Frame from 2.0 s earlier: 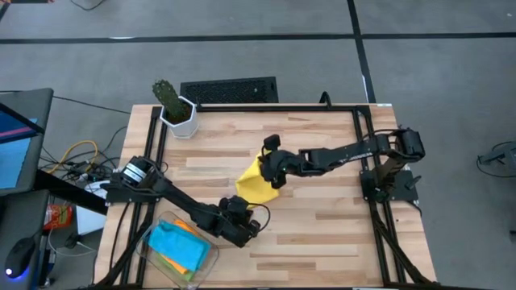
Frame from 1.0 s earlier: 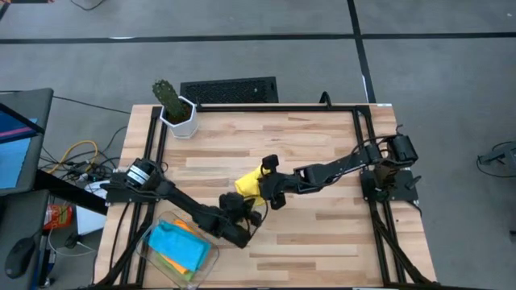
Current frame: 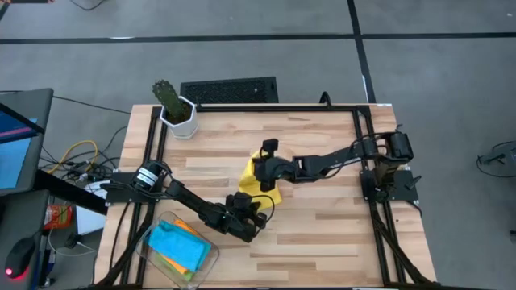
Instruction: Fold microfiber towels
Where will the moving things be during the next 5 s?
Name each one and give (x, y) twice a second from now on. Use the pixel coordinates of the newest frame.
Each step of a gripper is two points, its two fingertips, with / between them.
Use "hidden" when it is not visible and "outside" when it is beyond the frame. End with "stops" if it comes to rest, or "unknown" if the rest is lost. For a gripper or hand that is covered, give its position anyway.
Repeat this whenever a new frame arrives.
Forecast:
yellow microfiber towel: (260, 182) (258, 189) (257, 194) stops
robot's left gripper: (260, 205)/(260, 205) (260, 206)/(260, 206) (263, 208)/(263, 208) (242, 213)/(242, 213) (249, 214)/(249, 214) (250, 212)/(250, 212) (250, 212)/(250, 212) (250, 212)/(250, 212) (250, 213)/(250, 213) (247, 201)/(247, 201) (245, 196)/(245, 196)
robot's right gripper: (253, 158)/(253, 157) (256, 181)/(256, 181) (257, 193)/(257, 193) (257, 198)/(257, 198) (253, 185)/(253, 185) (247, 175)/(247, 175) (249, 180)/(249, 180) (251, 194)/(251, 192) (255, 203)/(255, 195) (271, 212)/(268, 203) (271, 204)/(269, 197)

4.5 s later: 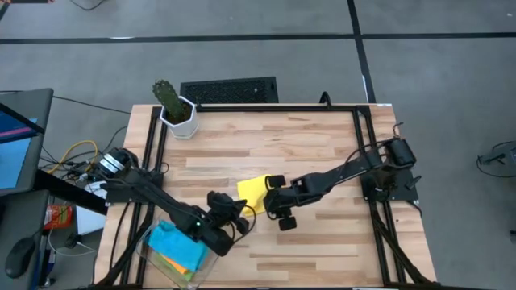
yellow microfiber towel: (258, 194) (258, 194) (258, 196) (261, 198) (263, 201) (263, 201) (263, 202) (262, 202) (262, 204) (261, 207) (261, 211)
robot's left gripper: (247, 201)/(247, 201) (245, 196)/(245, 196) (253, 192)/(253, 192) (254, 189)/(254, 189) (253, 189)/(253, 189) (255, 185)/(255, 185) (255, 186)/(255, 186) (259, 197)/(259, 197) (262, 199)/(262, 199) (248, 174)/(248, 174) (261, 183)/(265, 188)
robot's right gripper: (271, 212)/(268, 203) (271, 204)/(269, 197) (269, 197)/(268, 191) (273, 197)/(273, 196) (276, 209)/(274, 203) (290, 199)/(297, 191) (280, 199)/(290, 194) (271, 203)/(282, 198) (275, 197)/(276, 197) (275, 190)/(275, 189) (274, 200)/(274, 199)

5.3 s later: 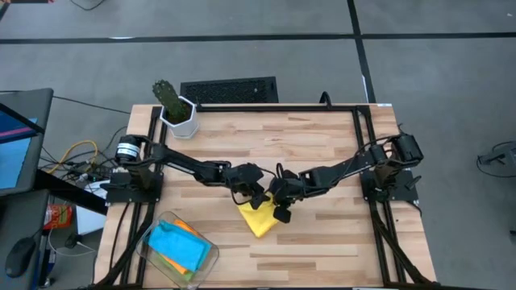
yellow microfiber towel: (260, 213) (262, 212) (263, 213) (262, 220) (260, 221) (258, 222) (245, 227) (216, 238) (187, 249) (170, 254) (173, 251)
robot's left gripper: (265, 191)/(270, 199) (264, 196)/(267, 205) (262, 198)/(266, 208) (262, 201)/(265, 211) (266, 206)/(268, 214) (267, 213)/(267, 214) (245, 215)/(245, 215) (179, 242)/(179, 242) (165, 258)/(165, 258) (172, 258)/(171, 258) (179, 249)/(176, 251)
robot's right gripper: (273, 200)/(273, 200) (275, 200)/(275, 199) (274, 201)/(274, 201) (275, 207)/(275, 207) (272, 205)/(272, 205) (273, 206)/(273, 205) (290, 193)/(292, 182) (284, 190)/(287, 179) (282, 200)/(285, 190) stops

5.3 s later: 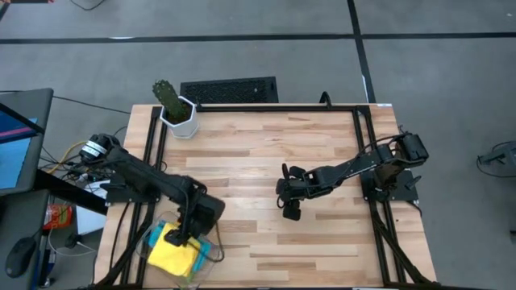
robot's left gripper: (190, 241)/(183, 248) (182, 241)/(176, 252) (179, 254)/(177, 258) (180, 259)/(180, 260) (175, 268)/(175, 269) (179, 269)/(179, 270) (192, 260)/(192, 260) (202, 257)/(202, 257) (205, 208)/(204, 208) (191, 158)/(191, 158) (197, 173)/(197, 173)
robot's right gripper: (283, 201)/(284, 192) (283, 202)/(284, 192) (284, 201)/(285, 192) (285, 201)/(286, 192) (285, 201)/(286, 192) (288, 201)/(289, 192) (288, 198)/(289, 189) (289, 198)/(290, 189) (301, 162)/(300, 151) (349, 136)/(350, 127) (332, 148)/(333, 142)

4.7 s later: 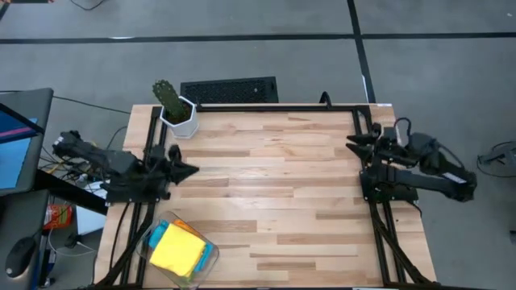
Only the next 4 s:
robot's left gripper: (200, 165)/(200, 166) (198, 173)/(198, 173) (192, 186)/(192, 186) (185, 212)/(185, 212) (192, 203)/(192, 203) stops
robot's right gripper: (346, 143)/(347, 136) (324, 152)/(325, 147) (321, 157)/(322, 151) stops

